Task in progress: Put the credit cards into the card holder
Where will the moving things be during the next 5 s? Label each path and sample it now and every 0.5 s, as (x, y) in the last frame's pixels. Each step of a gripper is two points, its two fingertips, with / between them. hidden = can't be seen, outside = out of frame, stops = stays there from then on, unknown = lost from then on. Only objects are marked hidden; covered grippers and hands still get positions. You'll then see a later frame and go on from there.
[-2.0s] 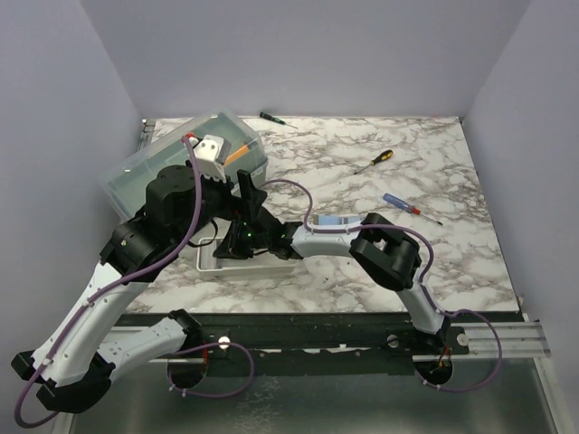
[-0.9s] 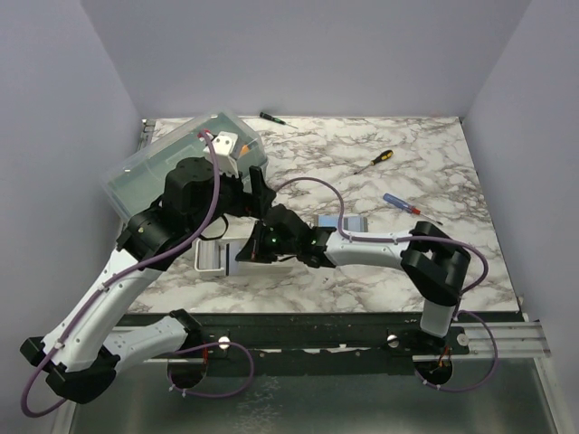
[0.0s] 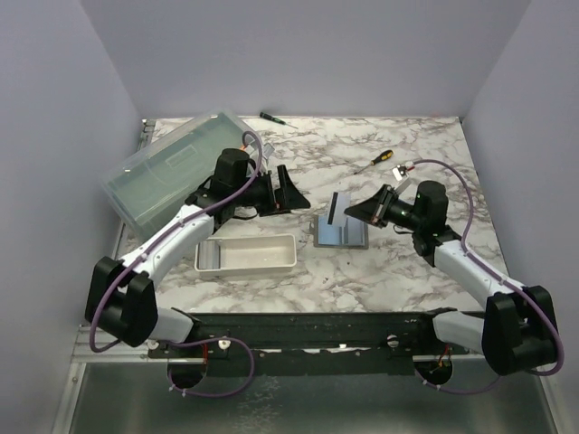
grey card with black stripe: (341, 210) (337, 212) (338, 217) (338, 221) (336, 228) (335, 231) (334, 233) (335, 231) (337, 231) (339, 231) (342, 230)
robot's left gripper: (291, 209)/(309, 203) (314, 209)/(323, 203) (331, 209)/(331, 209) (332, 214)/(332, 214) (330, 223)/(330, 223) (330, 226)/(330, 226) (329, 231)/(329, 231) (331, 225)/(331, 225) (332, 230)/(332, 230) (334, 227)/(334, 227) (335, 224)/(335, 224)
robot's right gripper: (345, 211)/(345, 211) (345, 213)/(345, 213) (344, 213)/(344, 213) (352, 223)/(355, 224) (357, 233)/(357, 233) stops

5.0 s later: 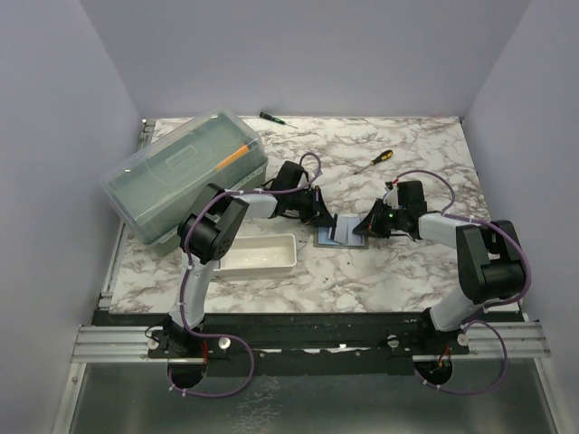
grey card with black stripe: (342, 230) (348, 229) (351, 229) (352, 229) (353, 229) (354, 231) (355, 232) (356, 231) hidden (356, 231) (356, 231)
robot's left gripper: (335, 224)/(335, 224) (339, 224)/(339, 224) (341, 224)/(341, 224) (343, 224)/(343, 224) (342, 226)/(349, 225) (342, 226)/(359, 227) (345, 228)/(364, 229) (335, 219)/(353, 218) (264, 169)/(292, 179) (243, 190)/(272, 203) (237, 194)/(265, 208)
robot's right gripper: (356, 231)/(356, 231) (356, 229)/(358, 230) (364, 231)/(369, 233) (365, 233)/(366, 233) (364, 233)/(364, 233) (363, 233)/(363, 233) (364, 233)/(365, 233) (361, 227)/(372, 232) (271, 251)/(283, 254) (210, 253)/(226, 256) (206, 254)/(217, 257)

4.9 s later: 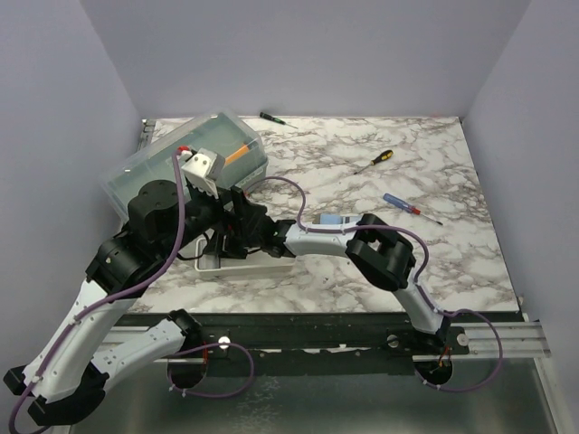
grey printed credit card: (213, 255) (213, 255) (216, 254) (221, 249) (287, 233) (349, 225) (355, 231) (352, 233) stops
robot's left gripper: (237, 194)/(266, 207) (236, 194)/(265, 208) (238, 194)/(266, 208) (238, 193)/(267, 206) (255, 188)/(283, 198) (317, 219)/(335, 221) (327, 232)/(335, 232) (324, 234)/(327, 234) (324, 234)/(327, 234) (321, 230)/(328, 230) (318, 228)/(323, 228)
robot's right gripper: (205, 252)/(218, 256) (211, 255)/(214, 256) (216, 254)/(216, 254) (216, 247)/(216, 247) (278, 241)/(278, 241) (367, 215)/(367, 215) (361, 230)/(361, 230) (357, 232)/(357, 232) stops

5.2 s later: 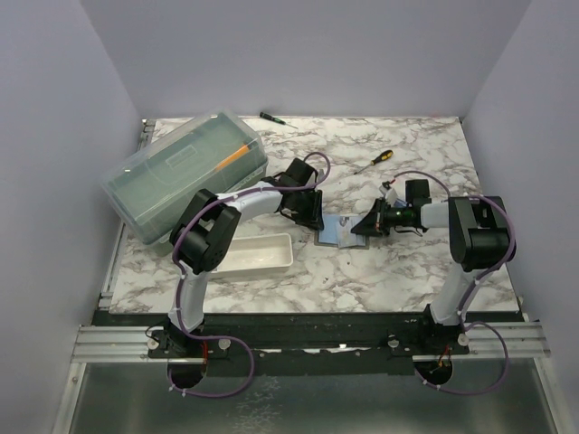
grey printed credit card: (347, 231) (342, 229) (336, 230) (331, 230) (329, 230) (329, 230) (329, 230) (328, 230) (327, 230) hidden hidden
grey card holder with blue sleeves: (342, 231) (342, 231) (342, 231) (342, 231) (341, 231) (341, 231) (341, 231) (337, 231) (330, 231) (327, 230) (325, 229)
robot's left gripper: (318, 228)/(323, 228) (318, 228)/(323, 228) (318, 228)/(323, 228) (318, 228)/(322, 228) (317, 228)/(322, 228) (314, 222)/(327, 223) (313, 222)/(323, 223) (313, 226)/(319, 226) (313, 226)/(319, 226) (304, 214)/(319, 214) (299, 216)/(309, 217)
robot's right gripper: (353, 231)/(353, 231) (346, 226)/(346, 226) (343, 224)/(348, 227) (332, 227)/(338, 229) (332, 223)/(340, 227) (354, 222)/(370, 229) (357, 223)/(372, 232) (352, 220)/(365, 228) (343, 214)/(352, 222) (326, 221)/(336, 229) (323, 222)/(330, 228)

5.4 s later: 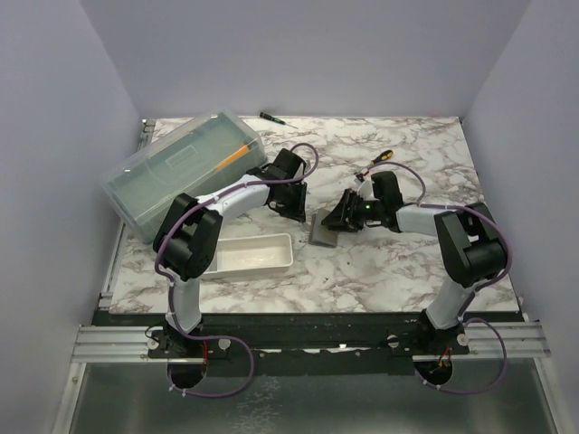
robot's left gripper: (301, 219)/(305, 220) (311, 219)/(311, 219) (316, 221)/(316, 221) (317, 223)/(317, 223) stops

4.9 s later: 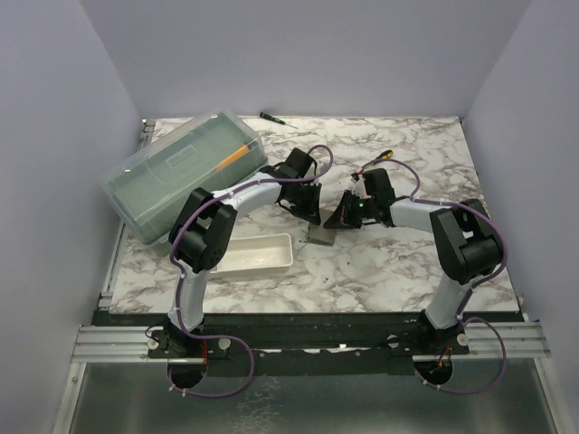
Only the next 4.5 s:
robot's left gripper: (320, 224)/(320, 224) (320, 223)/(320, 223) (319, 222)/(319, 222) (320, 222)/(320, 222) (321, 223)/(321, 223) (321, 225)/(321, 225) (320, 228)/(320, 228) (318, 219)/(332, 220) (301, 179)/(324, 186) (289, 175)/(313, 185)
robot's right gripper: (325, 226)/(325, 226) (325, 226)/(325, 226) (325, 226)/(325, 226) (325, 226)/(325, 226) (325, 226)/(325, 226) (325, 226)/(325, 226) (325, 226)/(325, 226) (331, 222)/(334, 223) (338, 205)/(359, 210) (321, 225)/(348, 230)

